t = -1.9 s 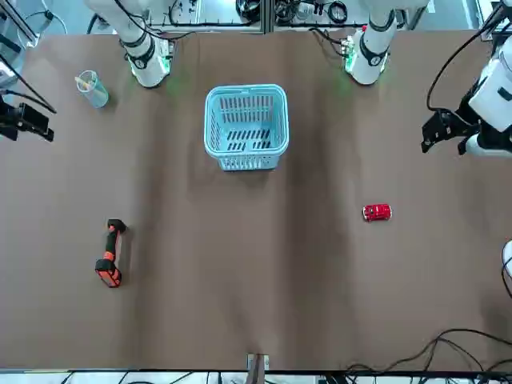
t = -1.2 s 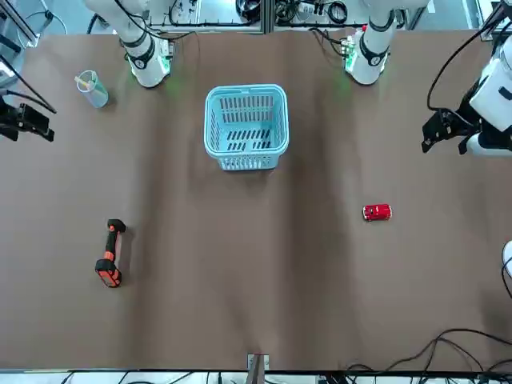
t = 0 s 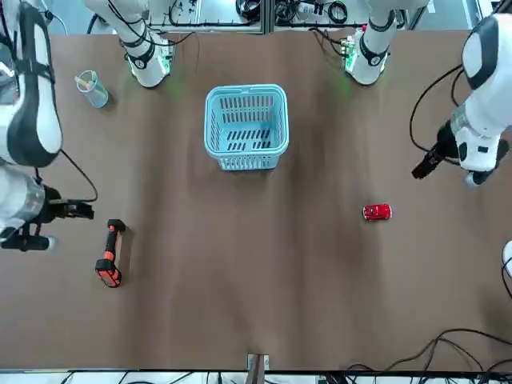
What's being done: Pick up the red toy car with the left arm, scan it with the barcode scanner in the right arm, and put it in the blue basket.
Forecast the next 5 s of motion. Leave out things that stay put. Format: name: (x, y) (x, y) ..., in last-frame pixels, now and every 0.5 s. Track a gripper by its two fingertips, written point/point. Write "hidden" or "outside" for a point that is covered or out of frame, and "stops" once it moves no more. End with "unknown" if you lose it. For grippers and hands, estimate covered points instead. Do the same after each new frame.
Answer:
red toy car: (377, 212) (377, 212) (377, 212) (377, 212) (377, 212) (377, 212) (378, 215) (378, 217) (373, 215) (346, 204) (314, 189)
black and orange barcode scanner: (111, 253) (111, 253) (111, 253) (111, 253) (111, 253) (112, 252) (114, 249) (116, 247) (124, 232) (141, 200) (159, 169)
left gripper: (93, 218)/(94, 212) (108, 237)/(108, 230) (115, 245)/(115, 238) (122, 253)/(122, 246) (121, 253)/(121, 246) (120, 253)/(120, 246) (122, 250)/(122, 243) (123, 248)/(123, 241) (131, 234)/(131, 228) (145, 204)/(144, 198) (161, 176)/(158, 169)
right gripper: (413, 172)/(418, 178) (405, 187)/(415, 194) (400, 199)/(407, 207) (395, 210)/(399, 220) (389, 208)/(394, 223) (385, 206)/(389, 225) (384, 208)/(388, 226) (383, 210)/(388, 228) (378, 208)/(382, 228) (353, 197)/(355, 217) (322, 182)/(322, 202)

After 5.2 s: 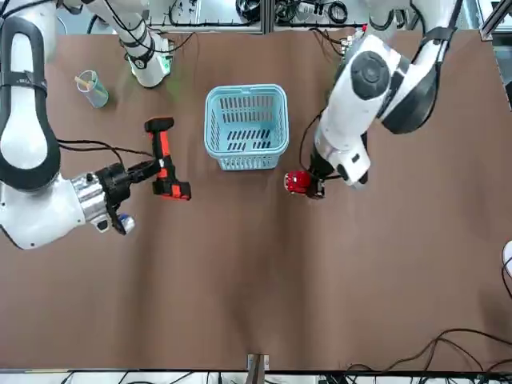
red toy car: (302, 183) (274, 175) (260, 170) (257, 168) (257, 168) (254, 161) (248, 135) (246, 122) (246, 122) (245, 125) (244, 130)
black and orange barcode scanner: (166, 159) (191, 137) (200, 134) (202, 135) (197, 140) (175, 158) (127, 180) (100, 205) (96, 233) (98, 243) (105, 241)
left gripper: (166, 167)/(163, 160) (194, 143)/(190, 137) (203, 141)/(199, 134) (205, 141)/(201, 135) (201, 146)/(198, 140) (180, 164)/(177, 157) (134, 184)/(133, 177) (109, 206)/(109, 199) (104, 231)/(104, 224) (106, 240)/(106, 233) (113, 238)/(113, 231)
right gripper: (310, 177)/(311, 197) (282, 169)/(282, 188) (268, 164)/(267, 183) (265, 162)/(263, 182) (265, 162)/(263, 182) (261, 155)/(259, 174) (253, 130)/(251, 147) (248, 116)/(246, 132) (248, 117)/(245, 132) (246, 120)/(244, 134) (245, 124)/(243, 138)

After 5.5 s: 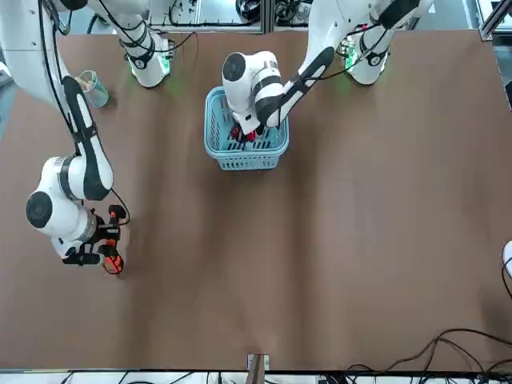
red toy car: (243, 134) (242, 138) (240, 141) (240, 142) (245, 145) stops
left gripper: (120, 236)/(120, 229) (121, 237)/(121, 230) (122, 237)/(122, 230) (124, 240)/(124, 230) (119, 242)/(119, 232) (106, 235)/(106, 225) (91, 225)/(92, 215) (79, 208)/(80, 200) (76, 171)/(77, 162) (67, 159)/(69, 149) (58, 157)/(60, 147)
right gripper: (244, 129)/(242, 142) (243, 132)/(240, 145) (241, 135)/(239, 148) (242, 136)/(238, 149) (246, 137)/(235, 148) (248, 136)/(237, 145) (250, 135)/(241, 141) (260, 142)/(252, 144) (303, 178)/(295, 176) (357, 192)/(350, 189) (407, 185)/(405, 186)

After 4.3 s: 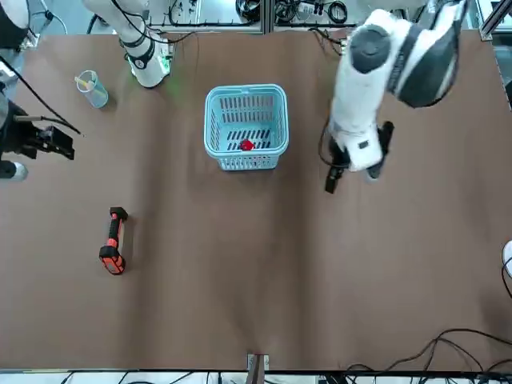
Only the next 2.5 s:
left gripper: (73, 159)/(74, 150) (58, 158)/(60, 148) (58, 155)/(59, 146) (64, 165)/(66, 155) (71, 174)/(73, 165) (70, 169)/(72, 160)
right gripper: (333, 192)/(326, 190) (394, 193)/(387, 189) (426, 174)/(432, 182) (434, 156)/(438, 165) (442, 138)/(445, 148) (438, 141)/(440, 150)

